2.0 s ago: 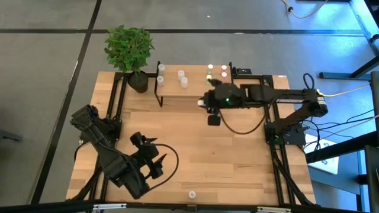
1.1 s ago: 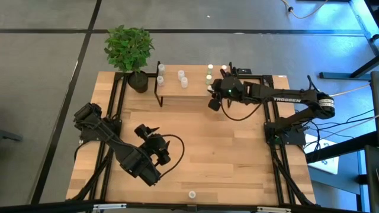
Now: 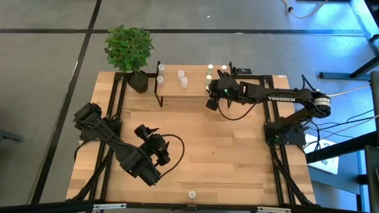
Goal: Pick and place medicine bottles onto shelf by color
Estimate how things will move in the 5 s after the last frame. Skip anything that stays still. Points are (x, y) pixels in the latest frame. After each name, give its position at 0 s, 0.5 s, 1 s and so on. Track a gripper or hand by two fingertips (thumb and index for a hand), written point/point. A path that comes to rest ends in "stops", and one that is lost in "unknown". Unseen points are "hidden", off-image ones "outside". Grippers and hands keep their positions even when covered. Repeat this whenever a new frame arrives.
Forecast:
human hand: outside outside outside outside outside outside outside outside outside (153, 212)/(147, 209) (151, 212)/(150, 201)
robot's left gripper: (159, 129)/(169, 141) (159, 129)/(169, 141) (159, 129)/(168, 141) (159, 129)/(168, 141) (159, 129)/(168, 141) (158, 129)/(168, 142) (160, 121)/(170, 133) (167, 85)/(175, 99) (175, 58)/(175, 74) (182, 67)/(180, 81) (180, 66)/(178, 80)
robot's right gripper: (206, 90)/(209, 86) (206, 90)/(209, 86) (206, 91)/(210, 84) (207, 89)/(212, 82) (207, 90)/(211, 82) (209, 89)/(214, 80) (209, 105)/(211, 95) (209, 112)/(210, 102) stops

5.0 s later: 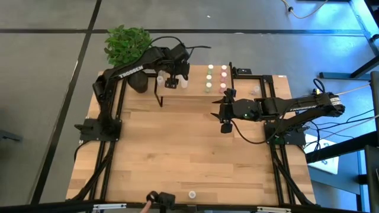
human hand: (151, 212)/(150, 201) (150, 208)/(150, 194) (150, 206)/(153, 192) (150, 205)/(153, 191) (150, 205)/(152, 191) (150, 209)/(152, 195) outside outside outside outside outside
robot's left gripper: (180, 66)/(178, 80) (179, 63)/(178, 76) (182, 60)/(181, 73) (182, 59)/(181, 73) (182, 58)/(181, 72) (182, 59)/(181, 72) (177, 61)/(179, 76) (179, 93)/(178, 109) (180, 130)/(177, 147) (191, 168)/(186, 185) (195, 182)/(192, 198)
robot's right gripper: (211, 113)/(213, 103) (211, 113)/(213, 103) (211, 113)/(213, 103) (211, 113)/(213, 103) (211, 113)/(213, 103) (212, 111)/(214, 101) (230, 103)/(234, 94) (235, 120)/(236, 111) (233, 135)/(231, 125) (232, 142)/(229, 132) (232, 142)/(229, 132)

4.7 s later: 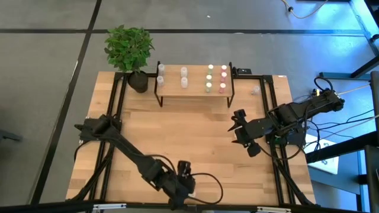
robot's left gripper: (193, 178)/(189, 195) (194, 184)/(192, 200) (193, 184)/(192, 200) (193, 184)/(192, 200) (193, 183)/(192, 199) (196, 182)/(195, 198) (194, 184)/(194, 199) (194, 186)/(194, 198) (193, 188)/(193, 197) (193, 190)/(193, 196) (197, 191)/(197, 196)
robot's right gripper: (232, 142)/(228, 132) (236, 149)/(230, 140) (239, 155)/(233, 146) stops

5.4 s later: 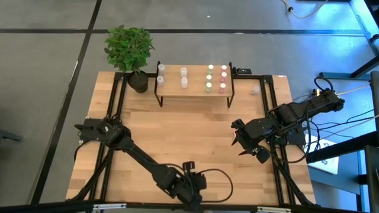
robot's left gripper: (200, 181)/(201, 187) (197, 158)/(198, 164) (191, 127)/(193, 132) (186, 97)/(188, 103) (181, 98)/(183, 103) (167, 98)/(169, 103) (181, 97)/(183, 101) (183, 91)/(185, 96) (185, 90)/(187, 95) stops
robot's right gripper: (239, 155)/(233, 146) (239, 155)/(232, 146) (229, 133)/(227, 122) (226, 118)/(229, 107) (226, 112)/(229, 102) (226, 110)/(229, 100) stops

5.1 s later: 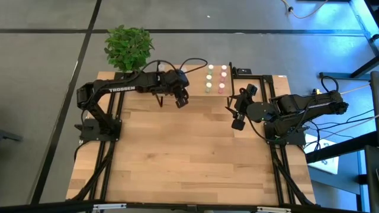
robot's left gripper: (184, 88)/(186, 92) (183, 85)/(185, 89) (184, 87)/(186, 91) (185, 88)/(187, 92) (184, 86)/(187, 92) (183, 84)/(188, 92) (184, 80)/(188, 90) (179, 91)/(184, 103) (173, 113)/(178, 125) (171, 119)/(176, 132) (172, 117)/(176, 129)
robot's right gripper: (226, 107)/(230, 97) (226, 107)/(230, 97) (226, 107)/(230, 97) (226, 107)/(230, 97) (226, 107)/(230, 97) (226, 107)/(230, 97) (226, 107)/(230, 97) (225, 110)/(228, 100) (225, 113)/(227, 102) (228, 103)/(233, 94) (255, 84)/(264, 80)

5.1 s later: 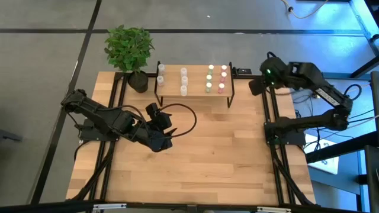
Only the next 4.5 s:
robot's left gripper: (172, 116)/(177, 128) (172, 116)/(177, 128) (171, 108)/(178, 119) (171, 108)/(178, 119) stops
robot's right gripper: (256, 83)/(264, 79) (256, 82)/(264, 78) (258, 84)/(265, 80) (257, 83)/(265, 79) (256, 82)/(264, 78) (252, 87)/(263, 82) (247, 91)/(259, 85) (248, 92)/(260, 86) stops

